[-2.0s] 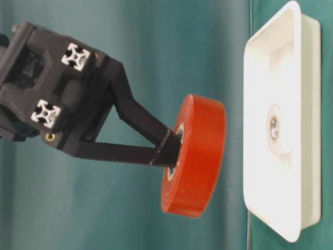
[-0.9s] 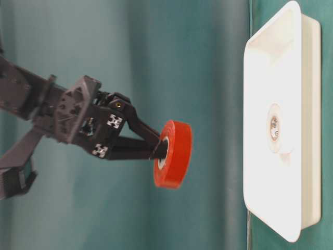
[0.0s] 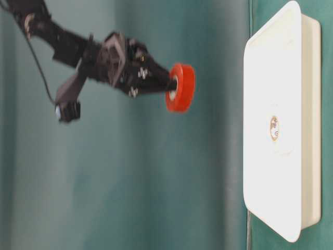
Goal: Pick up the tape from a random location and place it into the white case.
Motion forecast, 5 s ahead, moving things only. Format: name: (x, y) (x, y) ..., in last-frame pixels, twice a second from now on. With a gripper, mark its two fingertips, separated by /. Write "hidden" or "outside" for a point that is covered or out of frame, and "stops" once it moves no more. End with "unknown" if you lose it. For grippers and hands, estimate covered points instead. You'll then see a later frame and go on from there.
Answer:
red tape roll: (180, 87) (182, 69) (183, 73) (215, 74) (246, 76) (280, 77) (280, 76) (281, 70) stops
right gripper: (181, 87)/(180, 84) (185, 69)/(184, 66) (185, 73)/(184, 69) (217, 74)/(216, 71) (248, 76)/(247, 73) (281, 78)/(280, 74) (281, 77)/(280, 75) (254, 80)/(253, 78) (205, 77)/(204, 75) (187, 93)/(186, 91) (189, 106)/(188, 103)

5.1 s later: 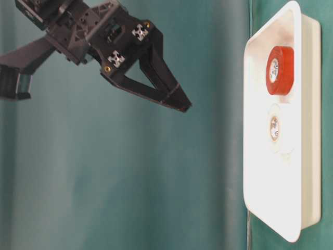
right gripper: (190, 108)/(189, 105) (168, 49)/(169, 47) (159, 2)/(160, 1) (197, 2)/(199, 1) (211, 2)/(213, 1) (211, 2)/(213, 1) (211, 2)/(213, 1) stops

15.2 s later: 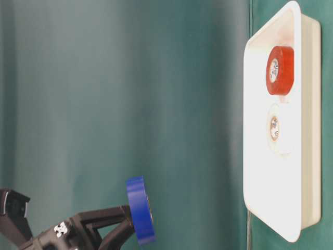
blue tape roll: (140, 210) (141, 207) (142, 203) (168, 198) (215, 193) (242, 191) (269, 189) (288, 183) stops
left gripper: (145, 207)/(146, 213) (145, 204)/(146, 209) (145, 200)/(146, 206) (171, 196)/(172, 201) (218, 191)/(218, 196) (242, 189)/(242, 193) (267, 188)/(266, 190) (251, 185)/(249, 187) (223, 186)/(221, 187) (201, 188)/(199, 187) (210, 191)/(202, 186)

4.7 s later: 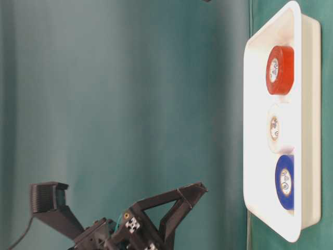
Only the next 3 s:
right gripper: (207, 1)/(209, 0) (203, 3)/(207, 1) (173, 4)/(177, 2) outside outside outside outside
left gripper: (207, 189)/(204, 187) (212, 192)/(200, 186) (151, 234)/(146, 230) outside outside outside outside

